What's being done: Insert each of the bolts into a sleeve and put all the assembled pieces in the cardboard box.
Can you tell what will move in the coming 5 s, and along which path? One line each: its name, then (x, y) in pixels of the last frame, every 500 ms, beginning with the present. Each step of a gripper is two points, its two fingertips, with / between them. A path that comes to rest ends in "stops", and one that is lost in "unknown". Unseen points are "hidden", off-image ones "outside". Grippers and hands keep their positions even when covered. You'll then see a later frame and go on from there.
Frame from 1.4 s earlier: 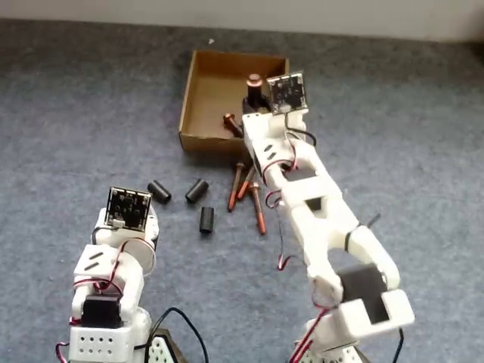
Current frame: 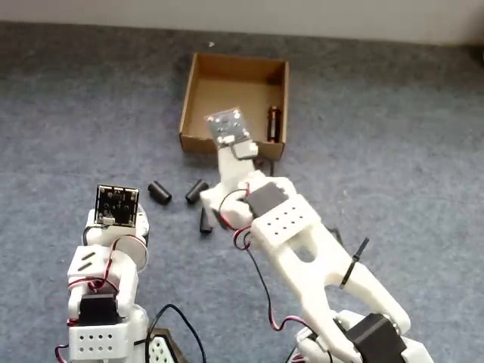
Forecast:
black sleeve: (206, 220) hidden hidden hidden (264, 186) (279, 182) (305, 174) (331, 167) (337, 166) stops
left gripper: (130, 206)/(139, 206) (130, 206)/(139, 206) (130, 206)/(139, 206) (130, 206)/(139, 206) (130, 206)/(139, 206) (131, 201)/(140, 201) (134, 194)/(143, 194) (136, 187)/(145, 186) (181, 175)/(195, 178) (218, 171)/(233, 177) (229, 172)/(247, 177)
right gripper: (213, 195)/(234, 189) (208, 205)/(226, 201) (203, 215)/(217, 213) (205, 209)/(219, 206) (237, 195)/(254, 193) (270, 184)/(288, 186) (295, 176)/(313, 179) (320, 167)/(338, 173) (325, 165)/(343, 172) stops

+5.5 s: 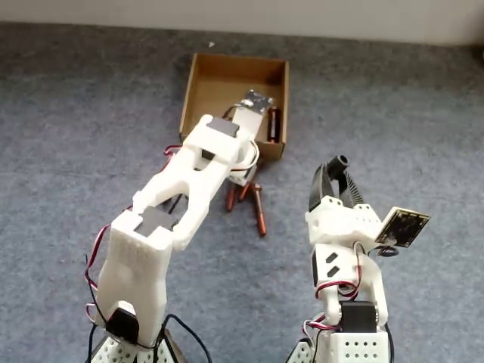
black sleeve: (337, 166) (337, 166) (337, 166) (317, 169) (272, 182) (236, 198) (222, 211) (220, 212) (224, 206) (222, 209) (221, 209)
copper bolt: (234, 186) hidden hidden (201, 180) (189, 171) (182, 162) (198, 168) (211, 175) (208, 176) stops
left gripper: (232, 176)/(242, 178) (223, 175)/(232, 177) (213, 173)/(222, 176) (202, 174)/(214, 178) (184, 168)/(199, 168) (175, 162)/(192, 159) (190, 168)/(208, 167) (202, 174)/(221, 175) (200, 175)/(217, 177) (199, 174)/(216, 175) (198, 172)/(216, 174)
right gripper: (325, 165)/(343, 172) (325, 165)/(343, 172) (325, 165)/(343, 172) (306, 169)/(325, 173) (262, 185)/(280, 183) (227, 203)/(245, 195) (213, 217)/(230, 203) (211, 221)/(228, 203) (216, 214)/(231, 198) (212, 217)/(228, 201) (212, 217)/(228, 201)

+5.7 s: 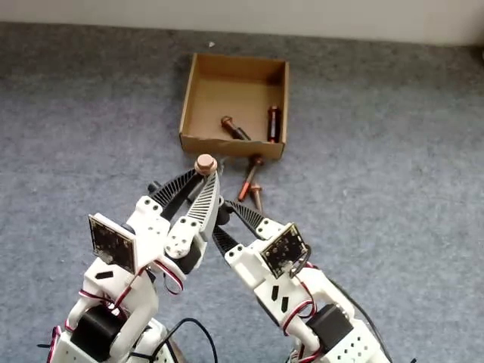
copper bolt assembled in black sleeve: (237, 131) (237, 131) (237, 131) (237, 131) (237, 131) (237, 131) (237, 131) (237, 131) (234, 133) (223, 140) (223, 140)
black sleeve: (221, 210) (221, 210) (224, 206) (232, 200) (253, 190) (282, 183) (279, 174) (267, 132) (250, 113) hidden hidden
copper bolt: (206, 172) (211, 173) (214, 175) (230, 186) (253, 183) (282, 181) (280, 171) (267, 129) (250, 113) hidden hidden
left gripper: (197, 170)/(215, 172) (203, 171)/(220, 172) (206, 174)/(223, 175) (220, 183)/(234, 188) (210, 184)/(229, 193) (176, 193)/(192, 197) (139, 203)/(147, 205) (129, 210)/(138, 211) (123, 211)/(133, 212) (121, 211)/(131, 212) (112, 210)/(122, 211)
right gripper: (212, 218)/(228, 202) (213, 218)/(228, 202) (216, 213)/(231, 197) (225, 206)/(241, 192) (244, 193)/(262, 185) (271, 182)/(291, 183) (269, 173)/(289, 173) (256, 135)/(277, 134) (243, 117)/(260, 115) (239, 123)/(260, 120) (218, 156)/(242, 151)

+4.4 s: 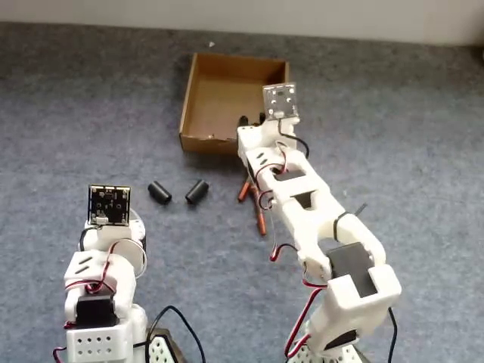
black sleeve: (197, 191) (197, 191) hidden hidden hidden hidden hidden hidden (324, 167) (340, 165) (351, 163)
left gripper: (123, 211)/(133, 212) (113, 210)/(123, 211) (111, 211)/(120, 211) (108, 212)/(118, 213) (108, 212)/(118, 213) (108, 212)/(118, 213) (108, 212)/(118, 213) (114, 210)/(124, 211) (130, 205)/(139, 206) (155, 199)/(164, 201) (194, 178)/(205, 182)
right gripper: (243, 117)/(263, 114) (225, 148)/(248, 142) (194, 180)/(220, 180) (185, 186)/(209, 192) (188, 186)/(206, 197) (190, 186)/(205, 195) (214, 184)/(229, 186) (255, 189)/(272, 189) (297, 172)/(315, 174) (330, 162)/(348, 168) (340, 160)/(358, 168)

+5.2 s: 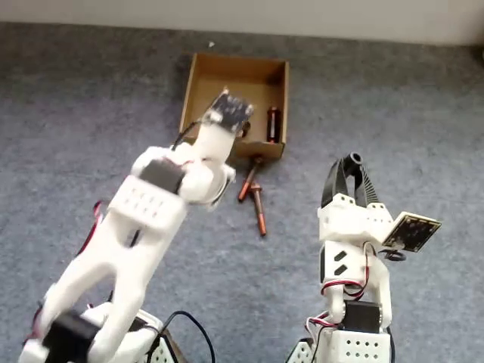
black sleeve: (351, 163) (351, 163) (351, 163) (351, 163) (351, 163) (350, 163) (347, 163) (307, 178) (242, 203) (216, 212) (217, 210)
copper bolt: (250, 178) (250, 178) hidden hidden (242, 167) (232, 162) (219, 164) (209, 165) (202, 165) (202, 167) (207, 170)
left gripper: (213, 166)/(224, 171) (238, 166)/(252, 173) (246, 167)/(259, 173) (248, 164)/(258, 169) (244, 153)/(253, 158) (234, 149)/(244, 155) (217, 158)/(229, 165) (205, 163)/(219, 168) (195, 164)/(211, 166) (194, 166)/(211, 167) (199, 170)/(216, 171)
right gripper: (340, 160)/(358, 168) (340, 160)/(358, 168) (340, 160)/(358, 168) (340, 160)/(358, 168) (340, 160)/(358, 168) (339, 160)/(358, 168) (337, 160)/(356, 167) (297, 178)/(316, 178) (233, 208)/(251, 197) (208, 218)/(225, 203) (209, 217)/(225, 200)

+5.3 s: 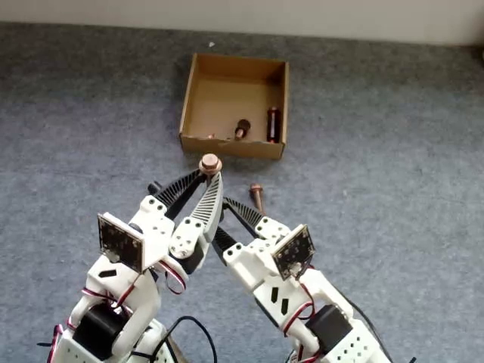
black sleeve: (217, 209) (223, 202) (231, 195) (246, 192) (254, 203) (253, 180) (254, 113) (252, 112) (252, 114) stops
copper bolt: (210, 172) (218, 176) (228, 181) (246, 187) (254, 199) (252, 175) (254, 110) (252, 109) (252, 111) stops
left gripper: (202, 172)/(219, 172) (209, 175)/(226, 178) (213, 179)/(232, 185) (194, 186)/(220, 195) (152, 187)/(159, 186) (140, 200)/(148, 202) (132, 202)/(141, 203) (122, 201)/(131, 201) (110, 202)/(120, 202) (99, 203)/(109, 203) (85, 206)/(95, 204)
right gripper: (209, 216)/(225, 199) (216, 208)/(231, 191) (224, 200)/(240, 183) (237, 196)/(257, 182) (245, 203)/(262, 193) (243, 181)/(261, 172) (245, 114)/(262, 110) (244, 110)/(261, 107) (210, 139)/(229, 133) (177, 168)/(197, 158) (150, 191)/(170, 180)

